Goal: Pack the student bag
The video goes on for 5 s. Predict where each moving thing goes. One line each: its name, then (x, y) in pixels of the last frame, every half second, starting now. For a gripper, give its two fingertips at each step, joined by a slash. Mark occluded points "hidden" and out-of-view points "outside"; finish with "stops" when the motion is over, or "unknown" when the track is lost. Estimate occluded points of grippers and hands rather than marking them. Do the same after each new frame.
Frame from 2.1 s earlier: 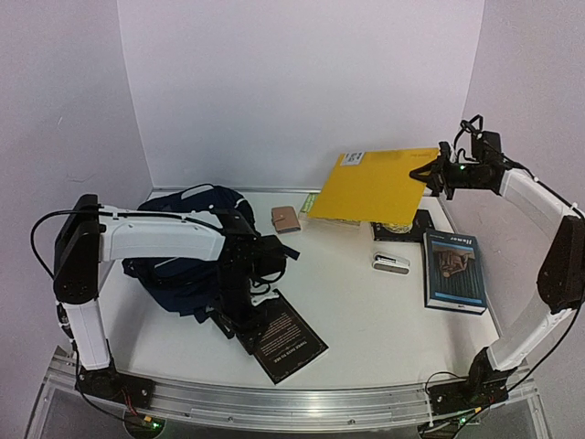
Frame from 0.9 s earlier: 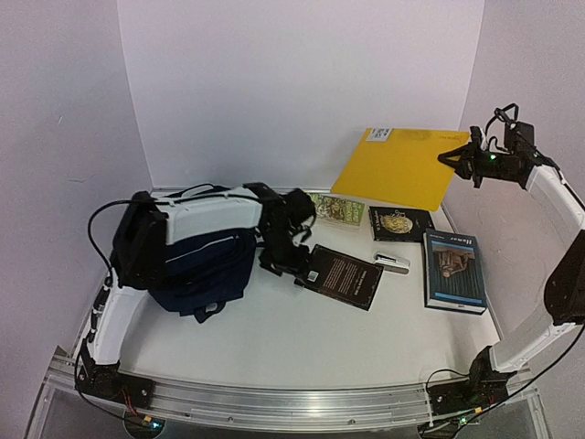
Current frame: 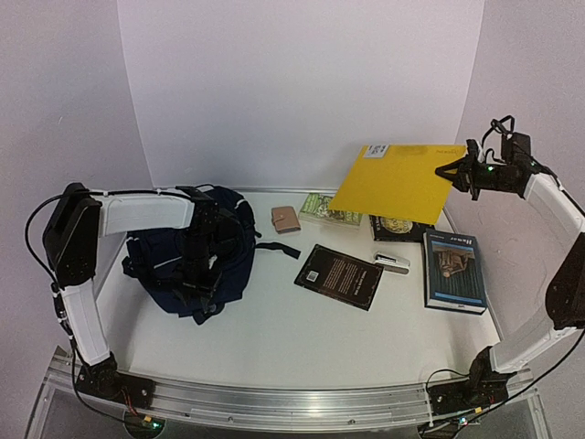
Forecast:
yellow folder: (398, 182) (398, 182) (397, 182) (396, 183) (396, 183) (395, 183) (394, 186) (393, 190) (392, 195) (381, 198) (342, 208)
navy blue backpack: (190, 252) (190, 252) (190, 252) (190, 253) (190, 256) (190, 258) (198, 254) (207, 250) (217, 245) (219, 242) (216, 238)
robot's left gripper: (189, 305)/(206, 310) (275, 287)/(297, 290) (162, 264)/(196, 259) (181, 311)/(210, 305) (166, 263)/(195, 253) (178, 301)/(205, 293) (264, 263)/(288, 254) (247, 233)/(267, 233) (263, 246)/(280, 246) (272, 242)/(272, 242) (260, 194)/(260, 194)
robot's right gripper: (437, 172)/(437, 172) (437, 172)/(437, 172) (436, 173)/(436, 173) (436, 173)/(436, 173) (435, 173)/(435, 173) (435, 173)/(435, 173) (434, 174)/(434, 174) (434, 182)/(434, 182) (431, 184)/(431, 184) (426, 185)/(426, 185) (381, 195)/(381, 195)

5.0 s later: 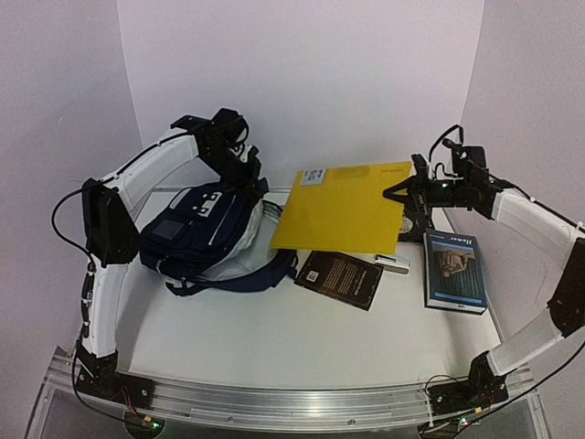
yellow folder: (342, 208) (301, 212) (266, 226) (245, 230) (230, 236) (233, 241) (235, 241) (234, 242) (239, 250) (239, 256) (231, 258)
navy blue backpack: (216, 238) (214, 234) (220, 231) (226, 232) (219, 236) (225, 240) (229, 240) (229, 242) (226, 245) (222, 247) (217, 249)
robot's left gripper: (262, 197)/(262, 197) (246, 170)/(246, 170) (246, 156)/(246, 156) (254, 154)/(254, 154) (251, 160)/(251, 160) (248, 157)/(249, 156) (250, 161)/(250, 161) (246, 162)/(246, 162) (243, 170)/(244, 170) (243, 178)/(243, 178) (241, 207)/(241, 206)
robot's right gripper: (385, 194)/(385, 194) (347, 194)/(347, 194) (301, 215)/(301, 215) (270, 216)/(270, 216) (243, 228)/(248, 234) (249, 227)/(264, 239) (257, 222)/(257, 222) (249, 227)/(276, 235) (255, 198)/(284, 203) (284, 229)/(309, 232) (294, 218)/(309, 218)

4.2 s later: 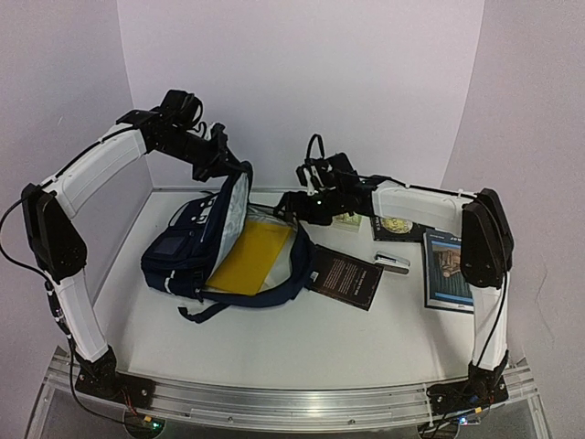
yellow folder: (242, 255) (235, 257) (228, 258) (222, 260) (222, 261) (222, 261) (218, 264) (207, 273) (204, 276) (198, 280) (190, 284)
navy blue backpack: (225, 246) (220, 248) (215, 250) (210, 253) (210, 254) (210, 254) (206, 259) (195, 272) (192, 272) (187, 274) (179, 279)
robot's left gripper: (243, 170)/(244, 170) (240, 205)/(240, 205) (242, 186)/(242, 186) (242, 189)/(242, 189) (242, 192)/(243, 191) (242, 192)/(243, 191) (241, 210)/(241, 210) (227, 251)/(228, 251) (242, 240)/(242, 240) (173, 216)/(173, 216) (169, 235)/(169, 235)
robot's right gripper: (275, 214)/(301, 217) (297, 214)/(316, 219) (272, 267)/(281, 254) (254, 301)/(253, 284) (249, 302)/(249, 287) (237, 289)/(237, 289) (254, 308)/(254, 308) (245, 297)/(245, 297) (253, 301)/(253, 301) (261, 303)/(261, 303) (264, 299)/(265, 298)

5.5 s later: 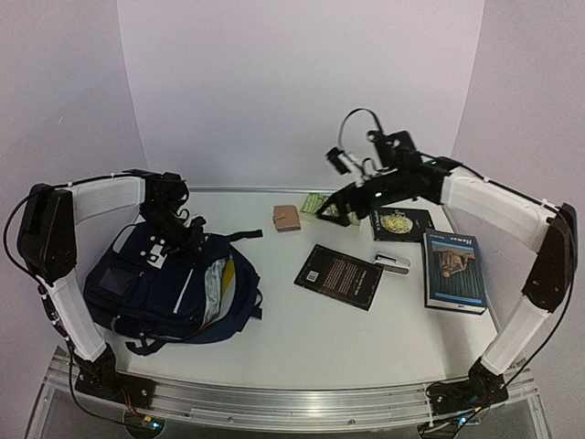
teal Humor hardcover book: (454, 271) (454, 271) (453, 271) (421, 269) (388, 267) (369, 265) (357, 262) (344, 232) (329, 185) (321, 175) (317, 169)
white stapler: (391, 263) (391, 263) (391, 263) (379, 259) (361, 254) hidden hidden hidden (344, 250) stops
robot's left gripper: (201, 268)/(210, 263) (196, 236)/(226, 225) (209, 224)/(239, 215) (221, 221)/(250, 211) (285, 222)/(304, 213) (320, 254)/(338, 239) (331, 264)/(341, 252) (330, 242)/(333, 236) (298, 168)/(299, 163) (301, 171)/(301, 165) (291, 173)/(291, 167)
robot's right gripper: (317, 215)/(339, 201) (439, 235)/(466, 232) (464, 271)/(487, 266) (434, 277)/(453, 273) (401, 282)/(421, 279) (382, 279)/(399, 275) (371, 279)/(387, 278) (365, 245)/(382, 249) (373, 180)/(379, 199) (369, 171)/(371, 194) (361, 162)/(361, 186)

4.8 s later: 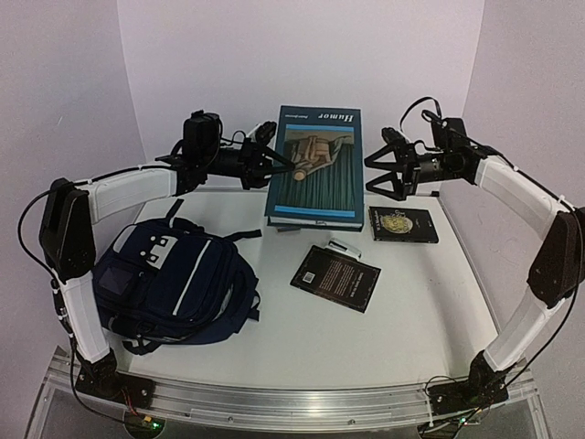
yellow folder: hidden hidden hidden hidden hidden hidden (195, 288) (235, 284) (238, 284) (242, 278) (253, 272)
navy blue backpack: (170, 284) (170, 284) (170, 284) (170, 284) (170, 284) (170, 284) (184, 278) (218, 274) (222, 272) (229, 267) (237, 260)
dark brown paperback book: (335, 279) (335, 279) (335, 279) (335, 279) (335, 279) (335, 279) (337, 279) (342, 278) (345, 278) (349, 277) (350, 277)
teal Humor hardcover book: (316, 168) (319, 170) (322, 175) (323, 203) (326, 213) (327, 213) (323, 217) (303, 235) (280, 253) (257, 260) (251, 257)
robot's left gripper: (293, 173)/(293, 166) (295, 173)/(295, 166) (297, 179)/(298, 167) (228, 243)/(252, 234) (213, 286)/(232, 282) (226, 291)/(230, 290) (252, 240)/(253, 240) (258, 211)/(258, 211) (258, 199)/(259, 199) (259, 190)/(259, 189) (263, 182)/(263, 182)
robot's right gripper: (365, 164)/(366, 188) (357, 157)/(357, 179) (351, 163)/(351, 170) (351, 193)/(353, 201) (352, 203)/(355, 211) (354, 203)/(356, 210) (351, 205)/(353, 213) (323, 227)/(326, 234) (295, 247)/(299, 253) (272, 255)/(276, 262) (263, 243)/(265, 251)

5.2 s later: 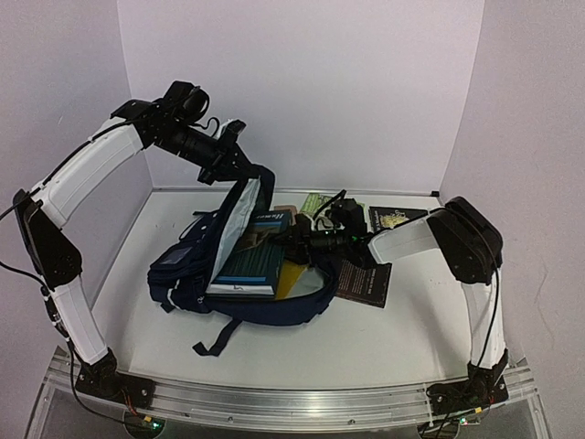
yellow folder: (257, 270) (260, 263) (267, 257) (260, 259) (252, 259) (258, 272) (261, 274) (256, 272) (248, 271) (249, 272) (236, 274)
navy blue backpack: (239, 257) (245, 251) (253, 244) (242, 246) (231, 244) (242, 257) (245, 258) (240, 258) (232, 257) (230, 261) (222, 262)
teal Humor hardcover book: (250, 255) (257, 248) (257, 242) (240, 245) (221, 243) (227, 256) (230, 259) (225, 258) (217, 257) hidden hidden
robot's left gripper: (259, 176)/(259, 176) (261, 174)/(262, 174) (272, 165)/(272, 164) (277, 165)/(278, 164) (289, 167)/(290, 166) (284, 187)/(284, 186) (260, 185)/(260, 184) (261, 184)/(261, 184) (269, 191)/(270, 190) (235, 212)/(236, 211) (222, 253)/(238, 245)
robot's right gripper: (271, 241)/(273, 250) (278, 237)/(281, 244) (273, 235)/(278, 241) (248, 237)/(251, 245) (231, 225)/(234, 234) (235, 244)/(240, 253) (240, 230)/(253, 253) (249, 244)/(262, 263) (232, 241)/(242, 253) (251, 221)/(264, 237) (311, 194)/(329, 205)

